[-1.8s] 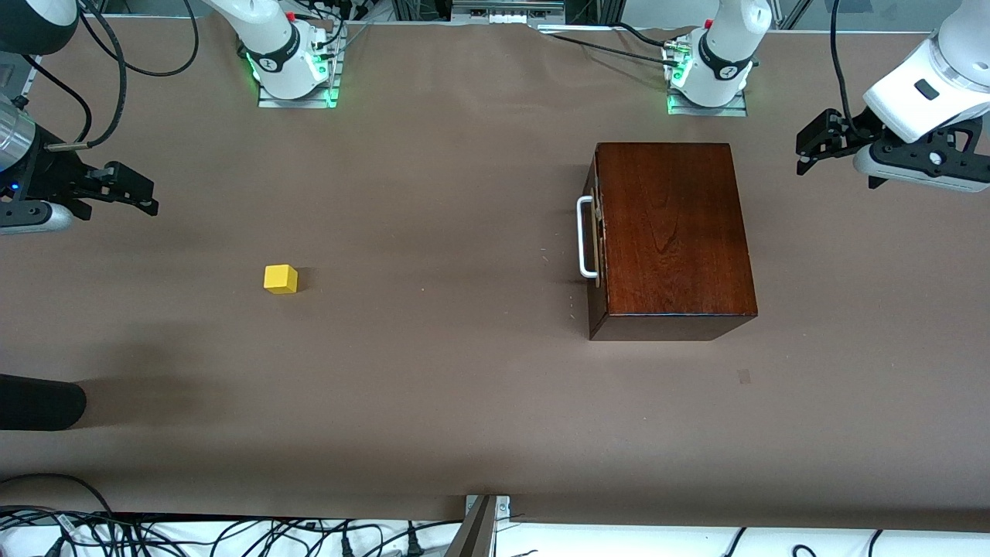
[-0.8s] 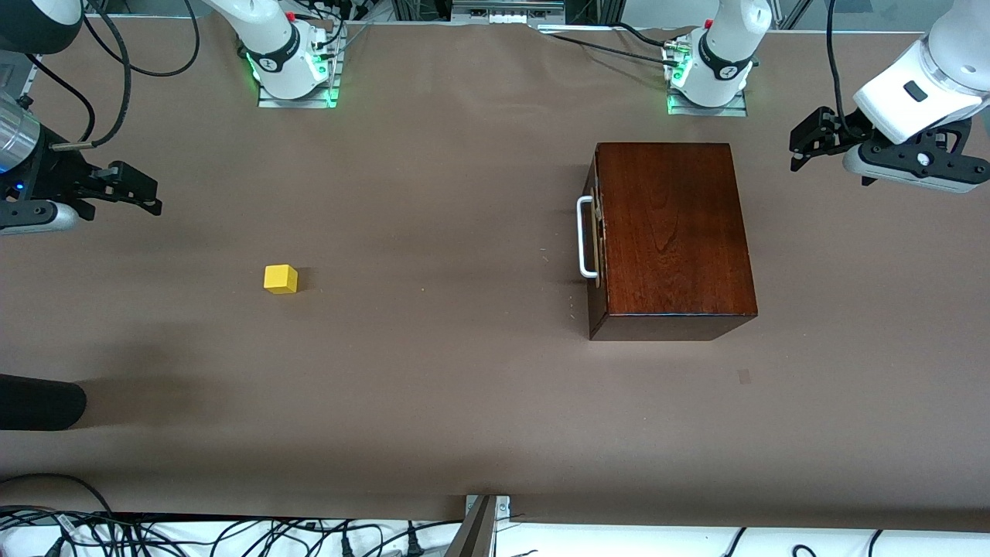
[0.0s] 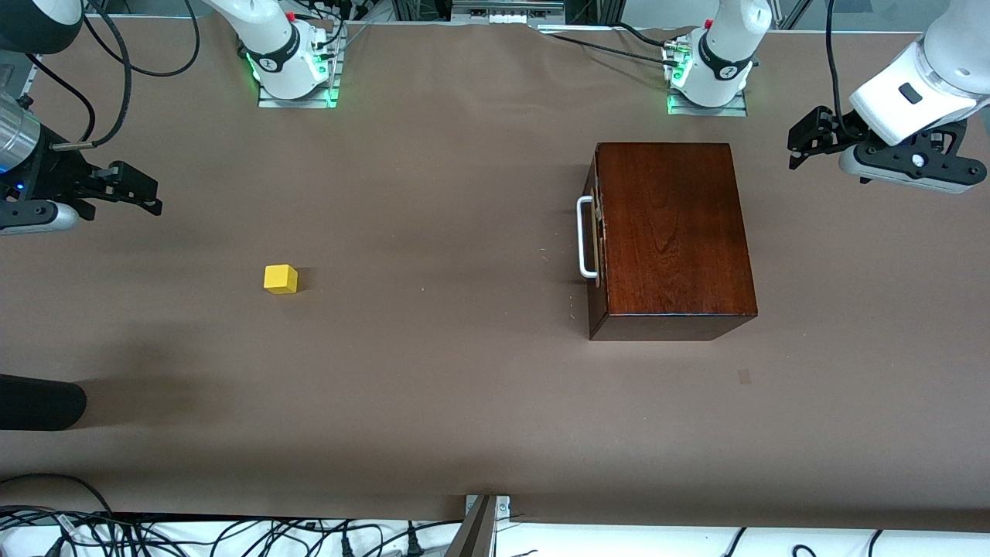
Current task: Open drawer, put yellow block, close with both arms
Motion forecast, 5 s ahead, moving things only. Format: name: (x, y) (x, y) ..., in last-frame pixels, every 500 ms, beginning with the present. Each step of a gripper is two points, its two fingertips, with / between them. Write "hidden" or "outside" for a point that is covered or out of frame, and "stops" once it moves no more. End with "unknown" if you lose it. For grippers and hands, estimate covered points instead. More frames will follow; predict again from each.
wooden drawer with white handle: (661, 237) (661, 237) (661, 237) (661, 237) (661, 237) (661, 237) (661, 237) (651, 237) (634, 237) (616, 237) (605, 237)
robot's left gripper: (794, 162)/(860, 176) (757, 175)/(816, 191) (615, 196)/(663, 217) (563, 218)/(611, 229) (548, 230)/(593, 238) (552, 235)/(594, 242) (544, 235)/(584, 241) (533, 240)/(574, 242) (514, 245)/(555, 244) (494, 244)/(536, 243) (482, 225)/(525, 225)
robot's right gripper: (95, 214)/(157, 210) (95, 214)/(157, 210) (95, 214)/(157, 210) (95, 214)/(157, 210) (95, 214)/(157, 210) (95, 214)/(157, 209) (110, 229)/(171, 224) (169, 256)/(221, 249) (201, 265)/(247, 260) (231, 274)/(273, 270) (253, 283)/(293, 279)

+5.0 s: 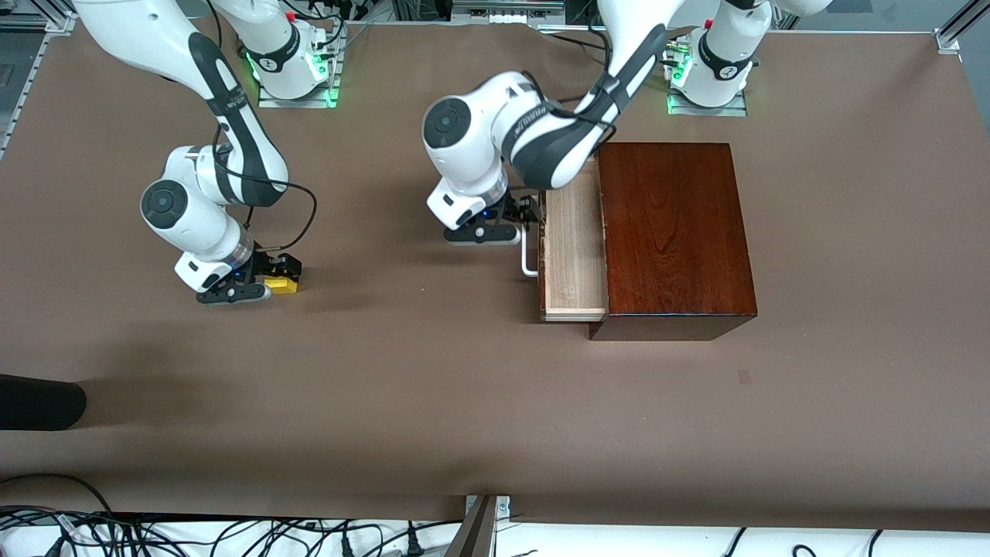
yellow block: (280, 278) (280, 278) (286, 279) (322, 278) (397, 263) (494, 214) (546, 184) (566, 179) (564, 189) (563, 198) (563, 204)
robot's left gripper: (483, 224)/(526, 223) (531, 201)/(580, 207) (684, 228)/(747, 229) (798, 239)/(865, 246) (817, 218)/(883, 226) (820, 215)/(884, 222) (817, 210)/(881, 217) (824, 197)/(890, 203) (815, 194)/(880, 202) (803, 192)/(870, 201) (803, 191)/(869, 201)
robot's right gripper: (253, 283)/(293, 279) (263, 284)/(292, 282) (269, 285)/(292, 283) (299, 289)/(323, 280) (381, 271)/(402, 253) (494, 220)/(506, 198) (555, 182)/(561, 160) (570, 190)/(573, 168) (566, 200)/(567, 179) (565, 215)/(566, 194) (564, 220)/(563, 192)

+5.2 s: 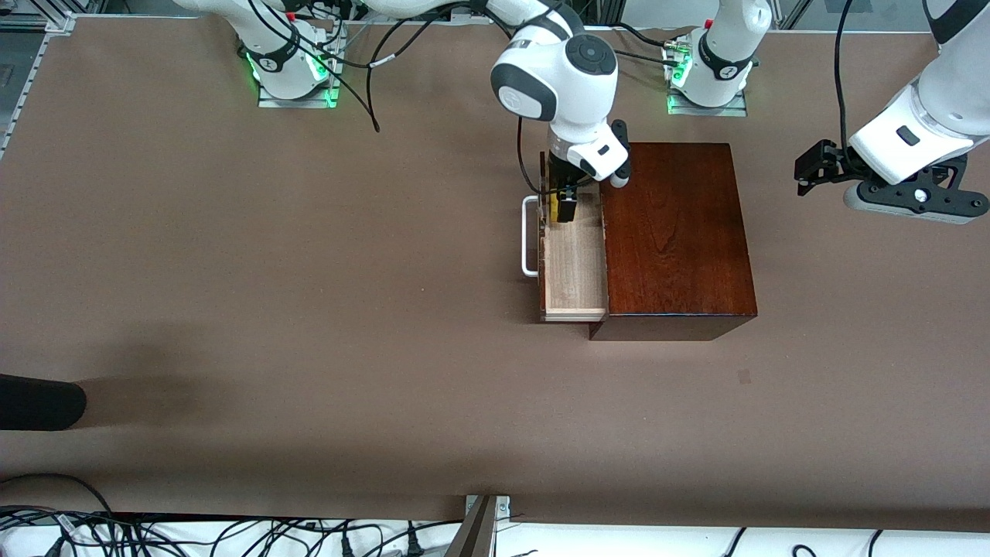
robot's left gripper: (803, 188)/(869, 198) (802, 185)/(868, 195) (798, 184)/(864, 194) (765, 162)/(827, 178) (710, 150)/(760, 180) (662, 142)/(702, 181) (650, 161)/(678, 208) (650, 180)/(670, 231) (650, 169)/(670, 221) (573, 124)/(584, 178) (585, 148)/(579, 201)
robot's right gripper: (562, 220)/(562, 183) (546, 216)/(555, 174) (391, 262)/(429, 214) (204, 279)/(268, 235) (82, 246)/(153, 217) (76, 214)/(138, 194) (62, 199)/(124, 180) (64, 197)/(126, 179) (81, 190)/(142, 179) (87, 195)/(148, 185) (98, 196)/(161, 184)

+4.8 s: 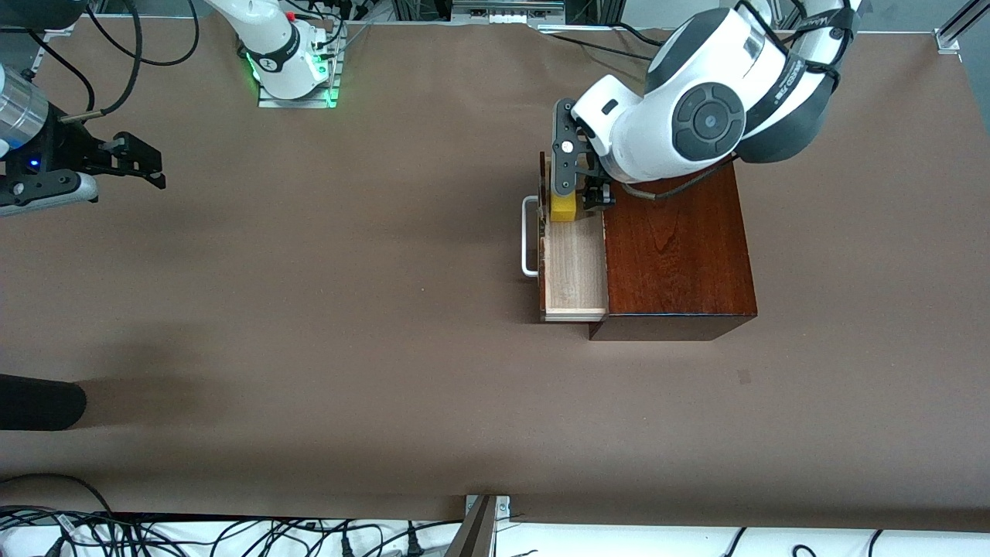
wooden drawer with white handle: (605, 237) (605, 237) (609, 237) (613, 237) (622, 237) (641, 237) (659, 237) stops
robot's left gripper: (584, 137)/(582, 191) (551, 160)/(541, 208) (514, 176)/(500, 218) (519, 207)/(508, 247) (528, 208)/(517, 249) (548, 205)/(537, 246) (582, 204)/(573, 247) (582, 204)/(573, 247) (581, 204)/(574, 251) (641, 235)/(643, 288) (688, 260)/(699, 315)

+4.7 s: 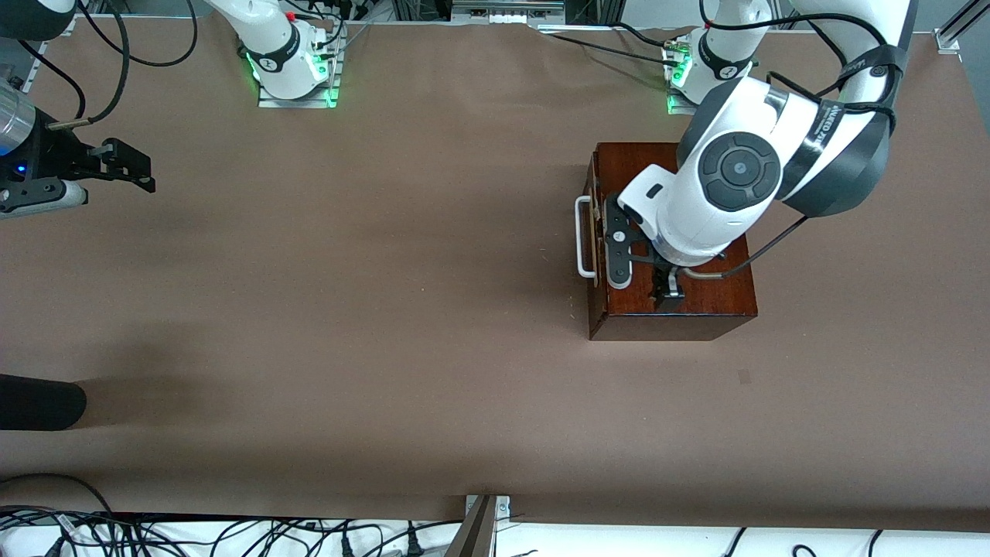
robot's left gripper: (652, 242)/(656, 295) (695, 263)/(709, 319) (741, 273)/(763, 329) (769, 271)/(816, 316) (793, 240)/(856, 263) (796, 207)/(862, 217) (790, 191)/(853, 199) (792, 185)/(855, 192) (798, 193)/(862, 199) (803, 210)/(867, 216) (799, 206)/(863, 212)

